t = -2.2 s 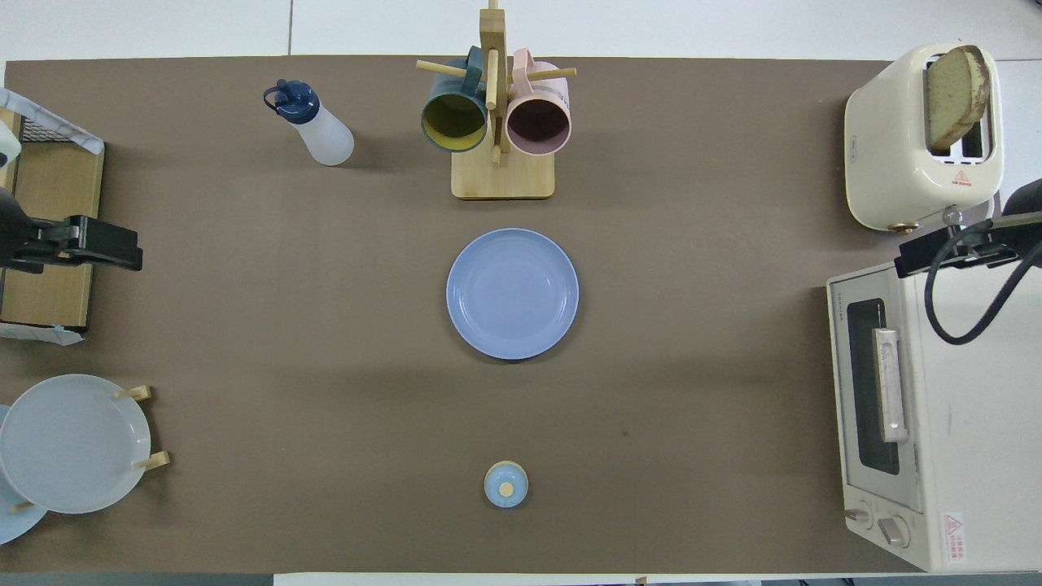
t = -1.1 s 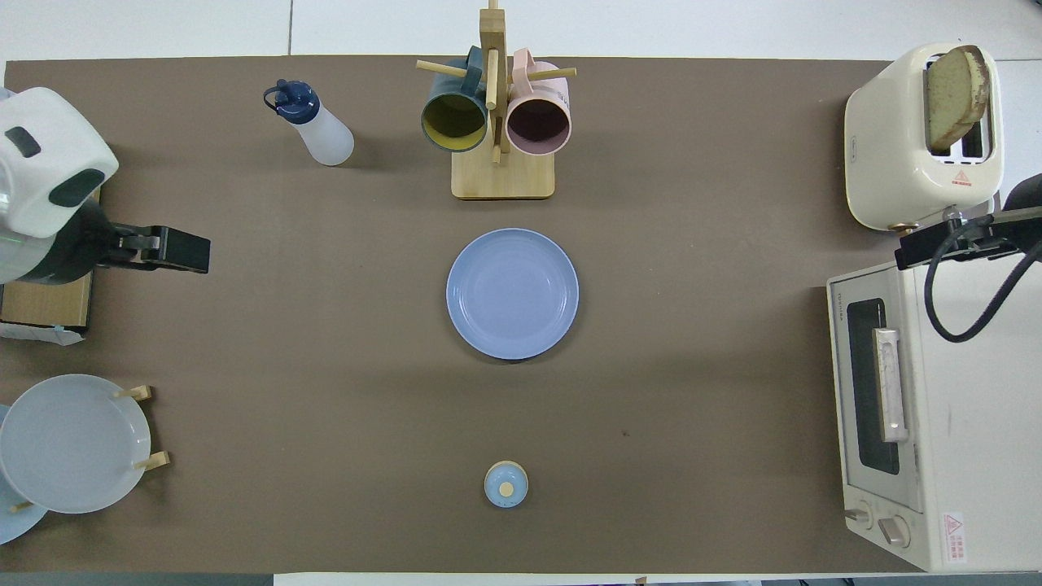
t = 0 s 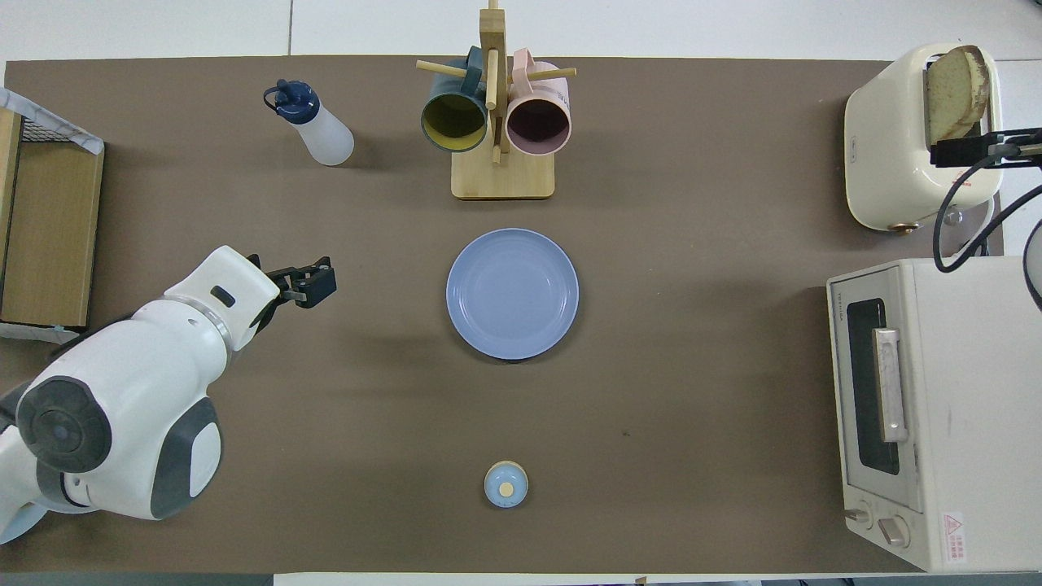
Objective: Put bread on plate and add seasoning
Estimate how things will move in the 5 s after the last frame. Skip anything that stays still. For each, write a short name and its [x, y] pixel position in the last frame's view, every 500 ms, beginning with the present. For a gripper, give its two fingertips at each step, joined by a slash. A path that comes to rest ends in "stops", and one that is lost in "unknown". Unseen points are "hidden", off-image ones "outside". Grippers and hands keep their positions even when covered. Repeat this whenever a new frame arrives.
slice of bread: [956, 99] [956, 99] [956, 99] [955, 100] [946, 111] [878, 162] [700, 239] [575, 295] [494, 322] [483, 312] [482, 300]
seasoning bottle with blue cap: [314, 125] [314, 125] [314, 125] [314, 125] [314, 125] [314, 125] [314, 125] [313, 125] [309, 123] [301, 118] [289, 110]
robot's left gripper: [322, 259]/[256, 258] [351, 239]/[292, 238] [363, 215]/[307, 214] [354, 177]/[295, 177] [356, 147]/[299, 152] [345, 131]/[287, 136] [345, 126]/[289, 131] [347, 121]/[290, 126] [335, 120]/[302, 122] [316, 116]/[288, 119] [302, 108]/[274, 108]
robot's right gripper: [1023, 145]/[938, 151] [1001, 117]/[922, 124] [1020, 87]/[940, 101] [995, 81]/[945, 92] [976, 95]/[967, 97] [951, 133]/[943, 136] [709, 220]/[702, 222] [577, 280]/[571, 281] [492, 311]/[486, 312] [490, 303]/[485, 303] [489, 292]/[484, 292]

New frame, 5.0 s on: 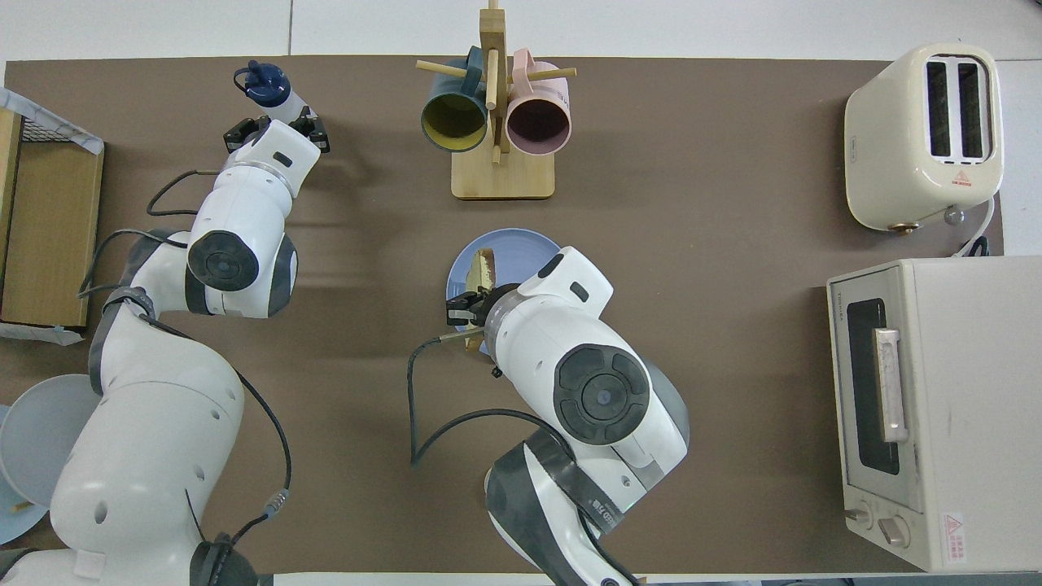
slice of bread: [480, 301] [509, 292] [524, 296] [536, 295] stops
seasoning bottle with blue cap: [290, 111] [287, 95] [286, 84] [278, 75] [267, 68] [285, 125] [322, 215] [386, 323] [397, 374] stops
robot's left gripper: [303, 108]/[275, 109] [303, 96]/[274, 96] [305, 86]/[276, 88] [298, 83]/[269, 85] [290, 76]/[260, 77] [286, 121]/[254, 112] [333, 240]/[307, 218] [390, 355]/[371, 324] [398, 403]/[382, 370] [404, 408]/[388, 374] [408, 403]/[391, 370]
robot's right gripper: [488, 292]/[483, 293] [518, 288]/[513, 289] [559, 297]/[529, 298] [582, 305]/[519, 307] [562, 291]/[491, 287] [555, 286]/[478, 268] [544, 302]/[466, 269] [493, 325]/[421, 288] [464, 333]/[404, 304] [470, 347]/[416, 326] [474, 360]/[430, 346]

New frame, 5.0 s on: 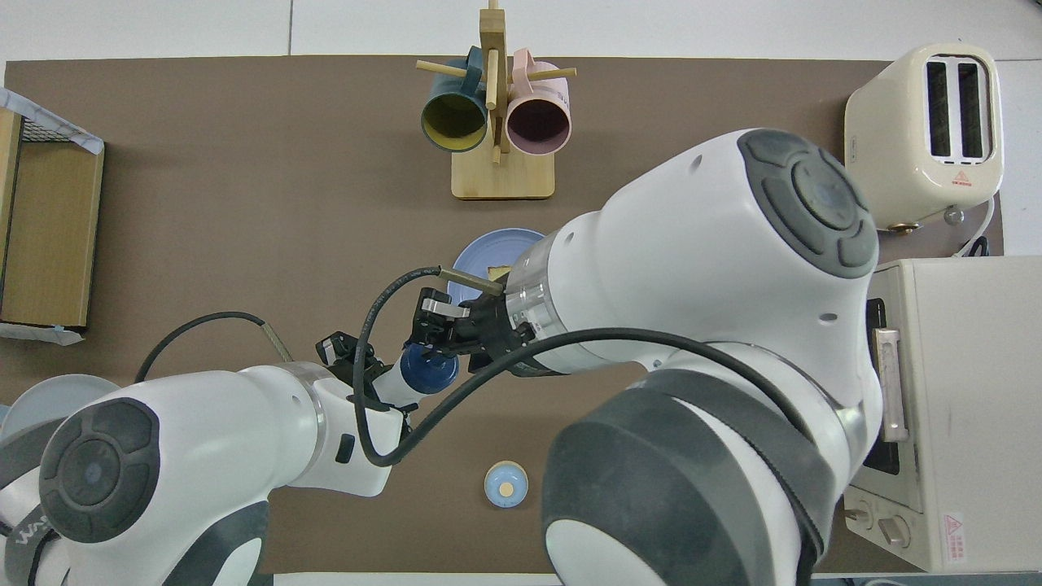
robot's right gripper: [473, 360]/[431, 347] [468, 354]/[438, 344] [462, 351]/[442, 345] [461, 350]/[441, 343] [458, 343]/[438, 336] [454, 339]/[443, 336] [458, 335]/[447, 331] [474, 302]/[465, 297] [485, 287]/[466, 275] [681, 259]/[602, 242] [871, 245]/[785, 246]

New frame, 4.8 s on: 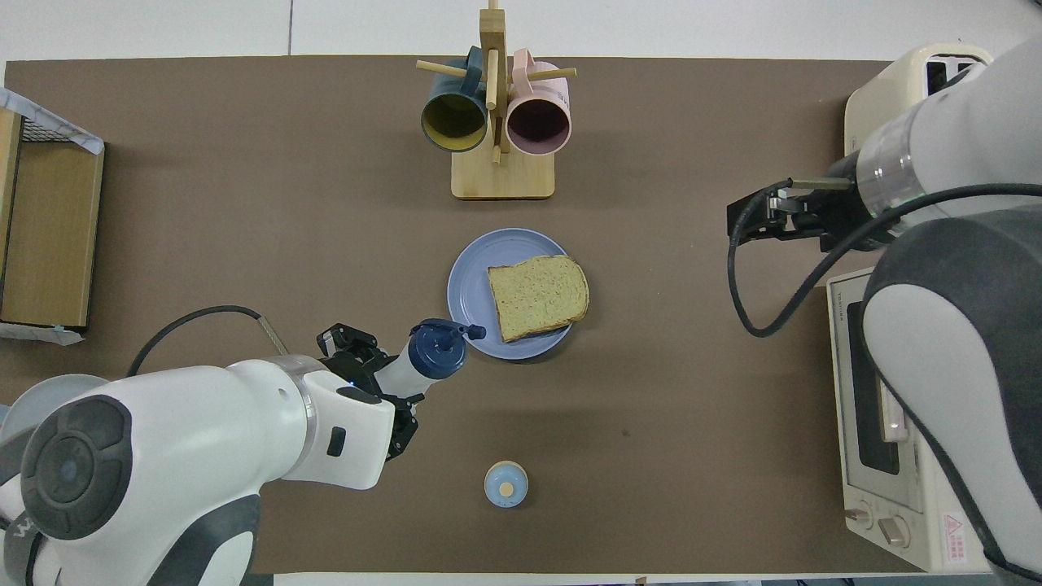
seasoning bottle with blue cap: [405, 371] [396, 365] [379, 350] [375, 332] hidden hidden [412, 304] [419, 299] [426, 295] [436, 297] [402, 260]
robot's left gripper: [414, 394]/[397, 360] [396, 391]/[380, 357] [355, 376]/[341, 340] [359, 357]/[351, 321] [365, 342]/[362, 308] [383, 321]/[384, 288] [379, 312]/[383, 280] [396, 299]/[404, 267] [409, 300]/[420, 269] [422, 303]/[434, 273] [377, 261]/[387, 230]
robot's right gripper: [815, 240]/[732, 235] [918, 244]/[834, 249] [938, 266]/[854, 269] [963, 268]/[877, 269] [977, 268]/[891, 270] stops

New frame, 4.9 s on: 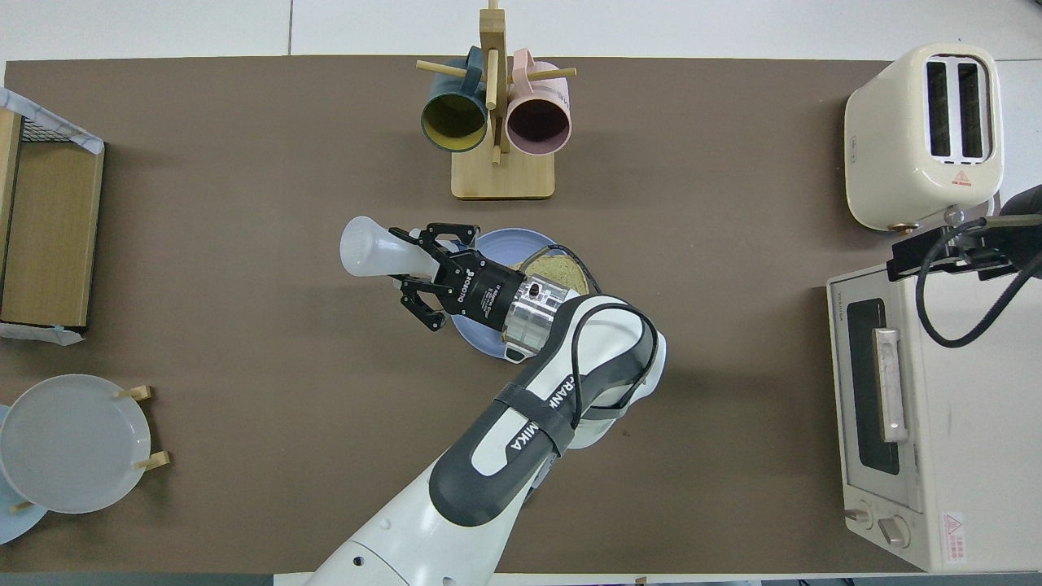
seasoning bottle with blue cap: [397, 257] [422, 272] [416, 266] [386, 248] [369, 248] hidden [256, 133] [261, 124] [279, 121] [300, 123] [316, 124]
robot's left gripper: [378, 262]/[389, 231] [414, 282]/[427, 252] [393, 267]/[404, 237] [369, 254]/[376, 222] [348, 259]/[345, 225] [276, 230]/[255, 195] [256, 180]/[220, 157] [284, 146]/[248, 137] [310, 134]/[278, 129] [328, 134]/[300, 130] [337, 132]/[309, 128]

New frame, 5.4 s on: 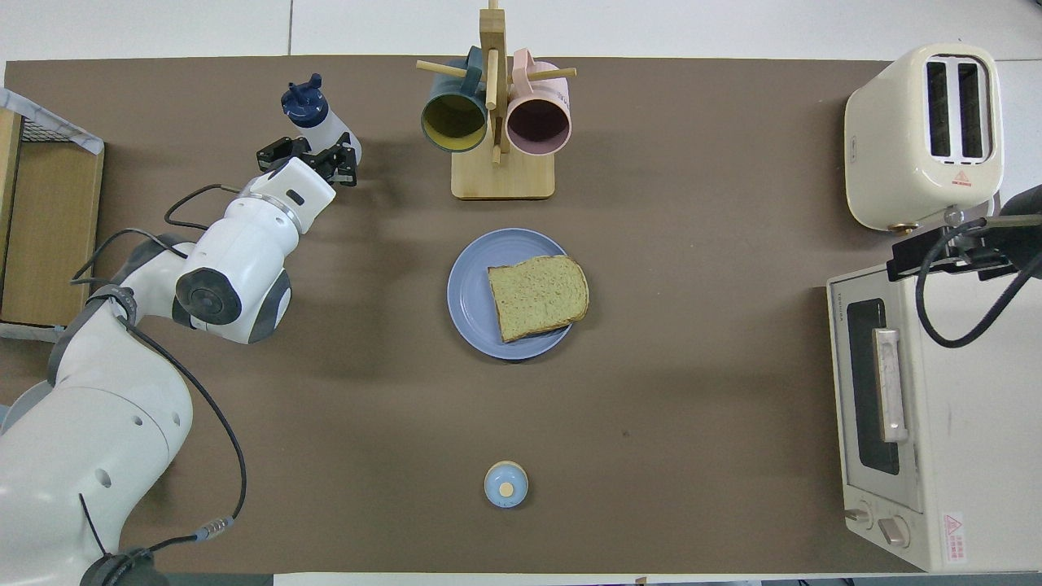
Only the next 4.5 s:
robot's left gripper: [342, 134]/[315, 129] [351, 141]/[307, 134] [356, 149]/[300, 140] [343, 160]/[287, 152] [329, 185]/[270, 178] [380, 226]/[316, 223] [336, 223]/[257, 227] [188, 230]/[94, 225] [122, 257]/[28, 253] [113, 271]/[18, 269]

